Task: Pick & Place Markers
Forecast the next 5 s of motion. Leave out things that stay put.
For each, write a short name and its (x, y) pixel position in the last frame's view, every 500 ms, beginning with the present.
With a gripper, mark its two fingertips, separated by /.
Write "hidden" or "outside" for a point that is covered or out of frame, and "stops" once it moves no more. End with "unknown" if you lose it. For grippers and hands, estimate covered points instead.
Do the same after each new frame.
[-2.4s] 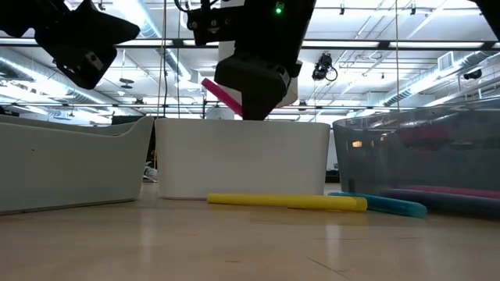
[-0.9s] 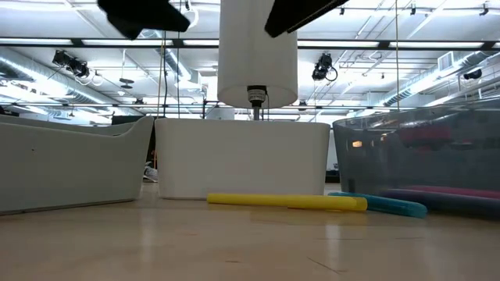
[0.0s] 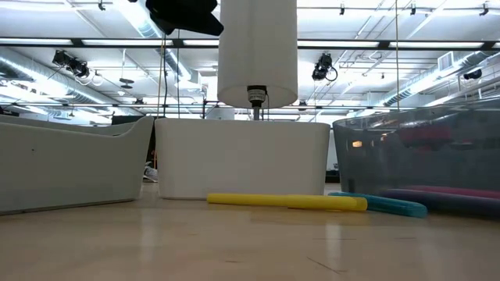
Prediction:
yellow marker: (287, 201) (287, 201) (287, 201) (287, 201) (287, 201) (287, 201) (287, 201) (287, 201) (290, 201) (283, 205) (276, 208)
robot's left gripper: (222, 22)/outside (222, 28)/(211, 8) (248, 85)/(238, 76) (293, 113)/(290, 107) (279, 173)/(274, 178) (287, 167)/(284, 173) (304, 143)/(305, 154) (327, 183)/(336, 205) (324, 208)/(332, 224) (335, 199)/(337, 204) (341, 201)/(341, 201)

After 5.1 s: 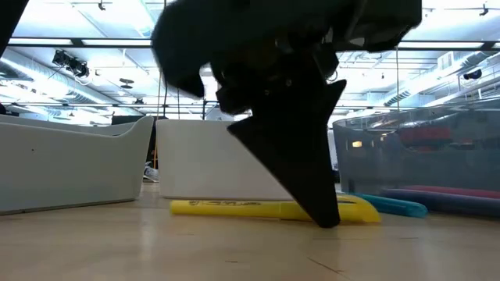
yellow marker: (275, 209) (262, 209) (250, 209) (250, 209) (250, 209) (249, 209) (231, 178) (208, 80) (187, 4) (141, 5) hidden
robot's left gripper: (332, 208)/(332, 209) (314, 212)/(318, 220) (281, 156)/(287, 155) (256, 143)/(267, 141) (245, 178)/(259, 180) (230, 216)/(243, 222) (228, 211)/(230, 212) (215, 67)/(216, 67) outside outside outside

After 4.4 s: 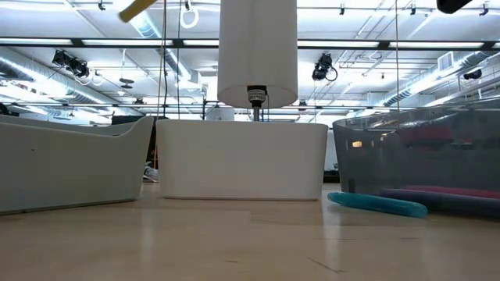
yellow marker: (141, 5) hidden hidden hidden hidden hidden hidden hidden (271, 39) (245, 91) hidden
robot's left gripper: outside outside outside outside outside outside outside (218, 14)/outside (110, 33)/(96, 17) (13, 2)/outside outside
robot's right gripper: outside outside outside outside outside outside outside (280, 25)/(280, 27) (276, 53)/(277, 54) (262, 112)/(263, 112) (270, 159)/(270, 158)

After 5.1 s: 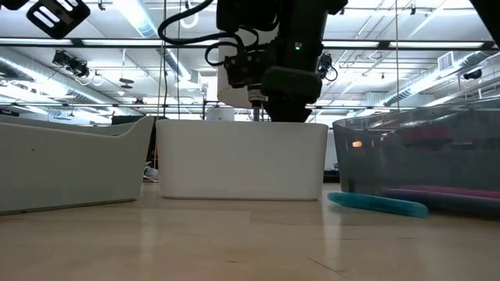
robot's left gripper: outside outside outside (106, 41)/(97, 31) (160, 76)/(145, 59) (255, 71)/(248, 58) (340, 95)/(345, 86) (340, 125)/(352, 117) (258, 91)/(249, 80) (167, 6)/outside (128, 9)/outside
robot's right gripper: (274, 160)/(274, 159) (269, 160)/(270, 157) (246, 123)/(250, 122) (265, 23)/(267, 44) outside outside outside outside outside outside outside

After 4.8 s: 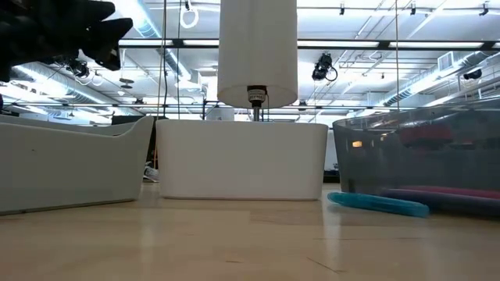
robot's left gripper: (131, 14)/(114, 0) (131, 37)/(116, 23) (137, 61)/(128, 52) (131, 75)/(122, 67) stops
robot's right gripper: outside outside outside outside outside/(280, 24) (315, 90)/(338, 105) (324, 134)/(352, 142) (357, 144)/(387, 142) (363, 175)/(391, 164) (379, 194)/(405, 179) (373, 219)/(398, 202)

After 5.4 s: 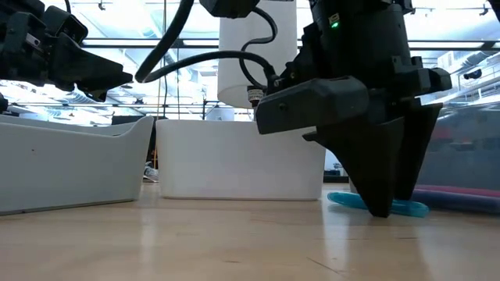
teal marker: (377, 204) (374, 206) (367, 206) (360, 205) (346, 202) (345, 202) (380, 144) (408, 114) (436, 85) (467, 77) (478, 84)
robot's right gripper: (385, 226)/(407, 208) (369, 229)/(399, 215) (335, 220)/(381, 213) (329, 208)/(367, 206) (340, 217)/(360, 217) (350, 224)/(357, 224) (391, 151)/(395, 150) (389, 51)/(393, 52) (454, 38)/(456, 39) (496, 77)/(496, 78) outside

